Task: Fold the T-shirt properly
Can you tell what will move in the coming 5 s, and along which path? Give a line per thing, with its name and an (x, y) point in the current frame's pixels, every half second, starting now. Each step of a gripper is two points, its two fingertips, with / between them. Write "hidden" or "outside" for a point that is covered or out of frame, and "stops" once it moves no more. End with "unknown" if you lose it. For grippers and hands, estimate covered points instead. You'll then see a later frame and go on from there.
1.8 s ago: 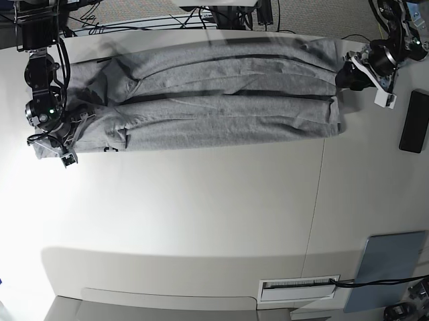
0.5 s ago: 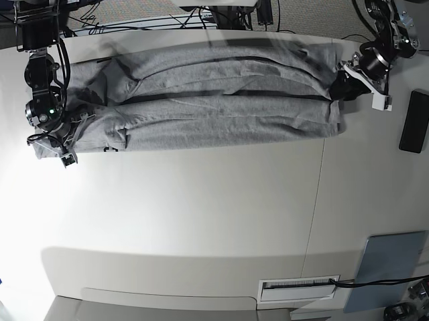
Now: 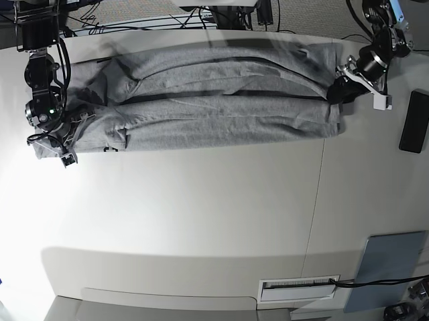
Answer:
grey T-shirt with black lettering: (194, 98) (194, 98) (194, 99) (199, 99) (208, 100) (208, 100) (207, 100) (198, 99) (169, 100) (157, 102) (153, 101)
robot's left gripper: (343, 103)/(332, 104) (331, 104)/(323, 105) (329, 107)/(327, 107) (333, 109)/(332, 109) (347, 110)/(346, 111) (344, 114)/(337, 117) (342, 119)/(340, 120) (329, 115)/(328, 115) (234, 126)/(232, 126) (179, 141)/(177, 140) (157, 151)/(140, 140)
robot's right gripper: (73, 133)/(73, 133) (73, 132)/(73, 133) (73, 133)/(73, 133) (75, 150)/(75, 151) (74, 149)/(74, 149) (74, 149)/(74, 149) (74, 148)/(73, 148) (66, 149)/(65, 149) (36, 148)/(36, 148) (17, 129)/(17, 129) (18, 124)/(18, 124)

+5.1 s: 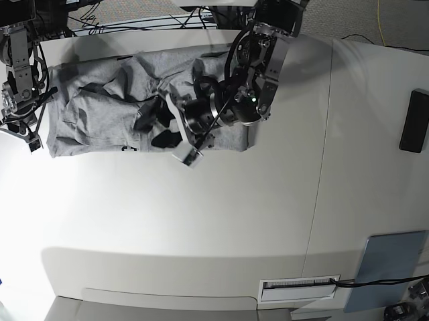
grey T-shirt with black lettering: (152, 101) (152, 101) (152, 101) (151, 101) (151, 101) (151, 101) (151, 101) (148, 101) (140, 101) (144, 102) (166, 101)
robot's left gripper: (155, 146)/(138, 133) (218, 115)/(200, 103) (193, 109)/(191, 108) (140, 87)/(129, 69) (209, 134)/(194, 121) (221, 119)/(207, 106) (221, 118)/(207, 105) (221, 118)/(207, 106) (223, 117)/(209, 104) (227, 112)/(213, 99) (235, 104)/(220, 93)
robot's right gripper: (19, 124)/(19, 124) (23, 124)/(23, 124) (24, 124)/(23, 124) (24, 124)/(23, 124) (46, 131)/(46, 131) (59, 110)/(43, 115) (54, 104)/(41, 103) (75, 105)/(64, 103) (77, 105)/(76, 105) (78, 122)/(76, 123) (136, 119)/(133, 120)

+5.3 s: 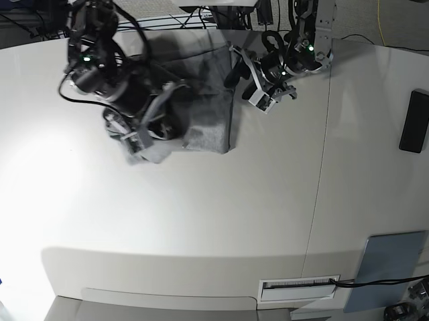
grey T-shirt with black lettering: (174, 102) (182, 102) (187, 102) (187, 102) (187, 102) (187, 102) (187, 102) (187, 102) (185, 102) (188, 101) (194, 100)
robot's left gripper: (243, 100)/(227, 89) (242, 97)/(226, 87) (244, 100)/(228, 89) (234, 99)/(219, 88) (211, 95)/(199, 89) (212, 90)/(196, 82) (215, 91)/(198, 85) (208, 89)/(200, 86) (178, 71)/(176, 70) (245, 74)/(244, 73) (255, 58)/(254, 57)
robot's right gripper: (180, 120)/(177, 121) (227, 111)/(224, 112) (256, 108)/(247, 116) (139, 160)/(127, 163) (69, 141)/(57, 142) (65, 140)/(54, 141) stops

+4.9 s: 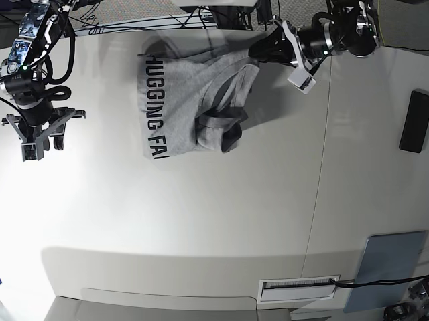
grey T-shirt with black lettering: (194, 100) (195, 98) (196, 98) (196, 98) (196, 98) (197, 98) (209, 99) (216, 101) (217, 102) (217, 102) (229, 122)
robot's left gripper: (252, 58)/(251, 57) (256, 56)/(255, 55) (265, 55)/(255, 46) (281, 125)/(266, 116) (242, 138)/(226, 129) (225, 136)/(224, 135) (283, 149)/(281, 149) (276, 146)/(268, 142) (241, 86)/(240, 85) (221, 55)/(221, 55) (254, 101)/(254, 100)
robot's right gripper: (65, 140)/(54, 141) (65, 140)/(54, 141) (65, 140)/(54, 141) (65, 140)/(54, 141) (66, 140)/(54, 141) (66, 139)/(54, 139) (66, 139)/(54, 140) (71, 143)/(62, 144) (133, 163)/(133, 163) (164, 158)/(164, 159) (149, 158)/(148, 159)

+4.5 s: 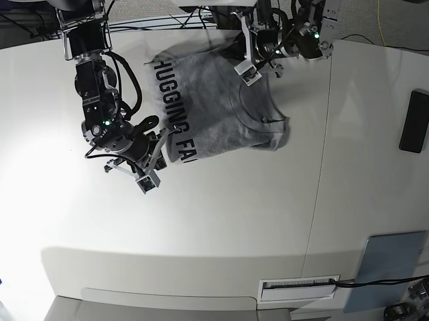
grey T-shirt with black lettering: (217, 102) (229, 124) (237, 135) (238, 135) (238, 135) (234, 136) (232, 136) (233, 136) (236, 137) (240, 136) (243, 133)
robot's left gripper: (222, 55)/(221, 55) (259, 105)/(259, 105) (285, 128)/(285, 127) (283, 129)/(283, 129) (296, 130)/(296, 130) (274, 144)/(273, 144) (270, 142)/(269, 142) (272, 142)/(271, 142) (305, 151)/(304, 151) (314, 145)/(313, 145) (294, 140)/(294, 139)
robot's right gripper: (164, 158)/(163, 158) (148, 159)/(148, 159) (150, 160)/(150, 160) (167, 159)/(166, 159) (167, 151)/(166, 151) (170, 126)/(170, 127) (147, 126)/(146, 127) (152, 155)/(151, 155) (174, 156)/(173, 156) (172, 150)/(172, 150) (172, 114)/(172, 114)

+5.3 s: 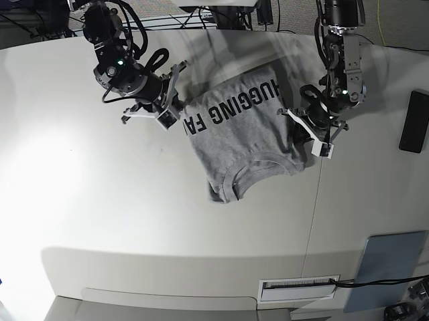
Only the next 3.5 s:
grey T-shirt with black lettering: (244, 132) (249, 131) (254, 130) stops
robot's left gripper: (295, 140)/(294, 139) (296, 139)/(296, 139) (309, 138)/(309, 138) (320, 110)/(319, 110) (337, 31)/(336, 31) outside outside outside
robot's right gripper: (179, 103)/(178, 103) (191, 97)/(191, 97) (198, 92)/(198, 92) (114, 86)/(114, 86) (87, 15)/(87, 15) outside outside outside

